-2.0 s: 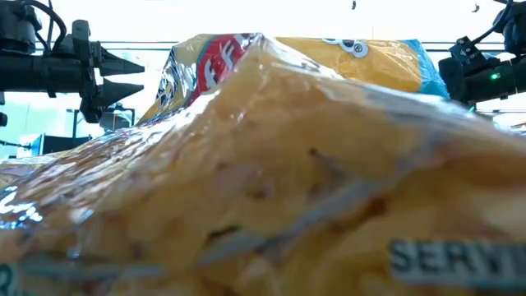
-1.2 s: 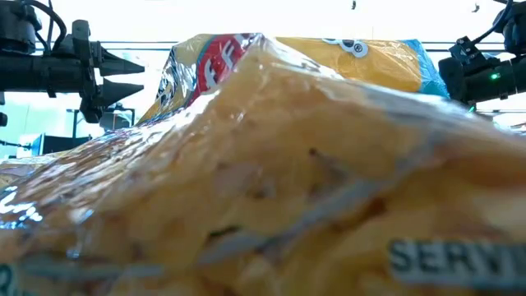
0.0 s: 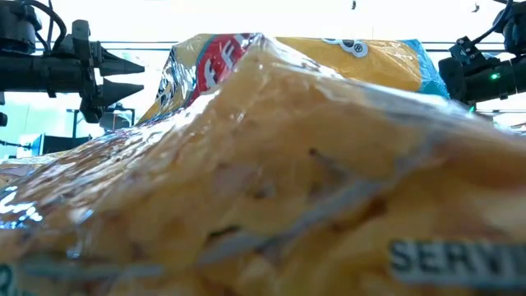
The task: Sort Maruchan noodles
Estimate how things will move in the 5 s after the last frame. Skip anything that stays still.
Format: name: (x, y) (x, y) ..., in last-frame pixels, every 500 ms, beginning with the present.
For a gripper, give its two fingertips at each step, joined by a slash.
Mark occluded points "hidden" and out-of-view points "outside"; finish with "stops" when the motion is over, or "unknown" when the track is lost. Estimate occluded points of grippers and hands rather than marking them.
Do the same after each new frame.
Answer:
left gripper: (145, 69)/(144, 87) (145, 69)/(144, 87) (145, 69)/(144, 87) (145, 66)/(143, 84) (144, 66)/(142, 86) (142, 67)/(141, 88) (141, 67)/(141, 90) (141, 66)/(139, 89) (152, 64)/(149, 86) (161, 72)/(156, 94) (149, 92)/(137, 110)
right gripper: (396, 89)/(399, 104) (396, 89)/(399, 104) (396, 89)/(399, 104) (396, 89)/(399, 104) (396, 89)/(399, 104) (396, 89)/(399, 104) (396, 89)/(399, 104) (396, 89)/(399, 104) (396, 85)/(399, 100) (398, 74)/(401, 93) (401, 74)/(406, 94)

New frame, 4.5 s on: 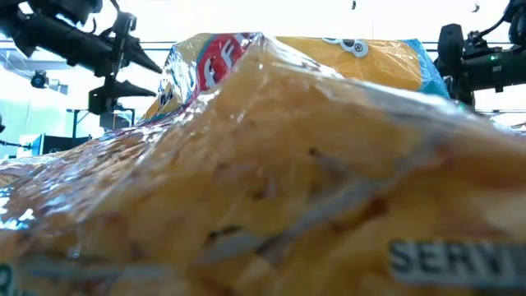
left gripper: (162, 72)/(156, 95) (149, 93)/(136, 111) (151, 95)/(137, 114) (163, 90)/(151, 109) (176, 85)/(165, 103) (185, 92)/(172, 109) (188, 99)/(173, 116) (184, 106)/(168, 122) (199, 125)/(183, 139) (206, 141)/(190, 152) (206, 144)/(191, 154)
right gripper: (398, 73)/(401, 92) (401, 74)/(406, 94) (405, 71)/(410, 91) (409, 63)/(412, 85) (412, 55)/(413, 78) (412, 50)/(413, 73) (391, 52)/(394, 74) (345, 63)/(355, 82) (319, 64)/(331, 82) (323, 86)/(337, 97) (321, 107)/(339, 115)

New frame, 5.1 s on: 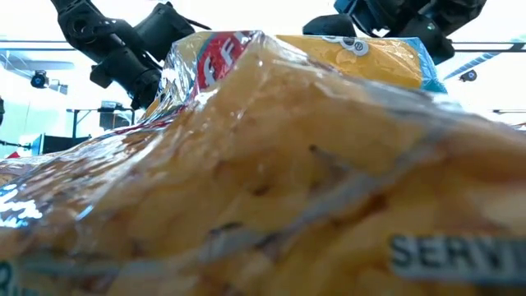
left gripper: (206, 145)/(191, 155) (205, 148)/(190, 158) (204, 154)/(189, 163) (204, 160)/(189, 168) (204, 162)/(193, 168) (205, 158)/(198, 162) (208, 154)/(202, 159) (219, 160)/(212, 165) (229, 167)/(222, 172) (229, 164)/(223, 169) (236, 143)/(229, 148)
right gripper: (321, 109)/(339, 118) (321, 127)/(341, 131) (322, 137)/(343, 139) (330, 136)/(351, 138) (332, 138)/(346, 140) (330, 141)/(339, 143) (330, 141)/(339, 143) (331, 139)/(339, 141) (335, 136)/(344, 138) (344, 131)/(352, 133) (339, 120)/(347, 122)

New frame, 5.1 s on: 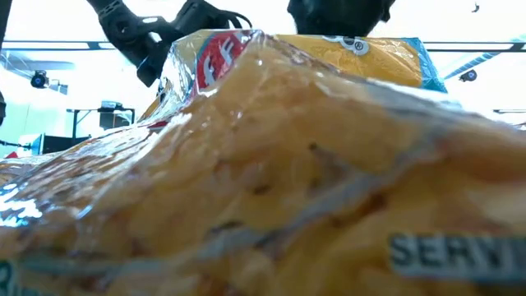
left gripper: (238, 137)/(231, 142) (254, 125)/(247, 129) (262, 140)/(255, 144) (268, 162)/(262, 165) (272, 175)/(265, 179) (272, 176)/(265, 179) (274, 175)/(263, 180) (279, 173)/(263, 180) (284, 169)/(268, 176) (288, 159)/(271, 165) (289, 146)/(273, 152)
right gripper: (337, 118)/(345, 119) (345, 108)/(354, 110) (342, 112)/(350, 113) (336, 118)/(344, 120) (331, 122)/(339, 123) (330, 122)/(339, 123) (332, 122)/(340, 124) (344, 124)/(356, 126) (369, 130)/(388, 133) (394, 149)/(414, 152) (376, 149)/(394, 155)

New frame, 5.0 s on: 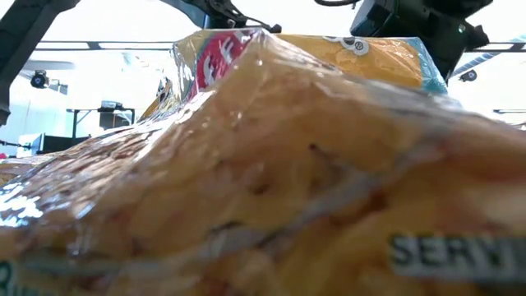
left gripper: (289, 146)/(273, 152) (284, 139)/(268, 146) (278, 138)/(262, 147) (277, 142)/(261, 151) (277, 147)/(261, 155) (274, 149)/(262, 156) stops
right gripper: (376, 149)/(394, 155) (383, 149)/(402, 155) (410, 154)/(429, 160) (410, 152)/(429, 159) (396, 158)/(413, 164) (392, 158)/(407, 164) (389, 158)/(401, 163) (384, 157)/(394, 162) (380, 157)/(388, 161) stops

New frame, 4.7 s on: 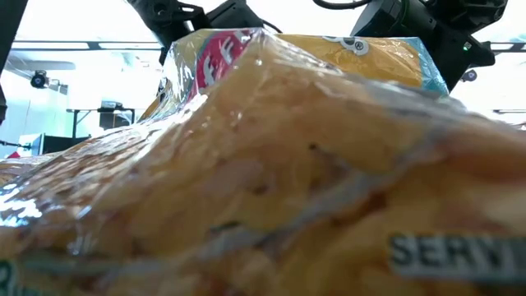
left gripper: (268, 146)/(261, 151) (273, 155)/(266, 160) (276, 168)/(270, 173) (276, 164)/(270, 169) (282, 141)/(276, 146) (290, 130)/(283, 135) (288, 150)/(282, 155) (284, 166)/(276, 171) (288, 170)/(273, 176) (299, 157)/(283, 163) (307, 139)/(291, 146)
right gripper: (377, 155)/(385, 160) (377, 155)/(385, 160) (377, 155)/(385, 160) (371, 126)/(379, 131) (354, 109)/(362, 114) (349, 105)/(358, 110) (354, 105)/(362, 111) (348, 108)/(357, 115) (345, 108)/(359, 118) stops

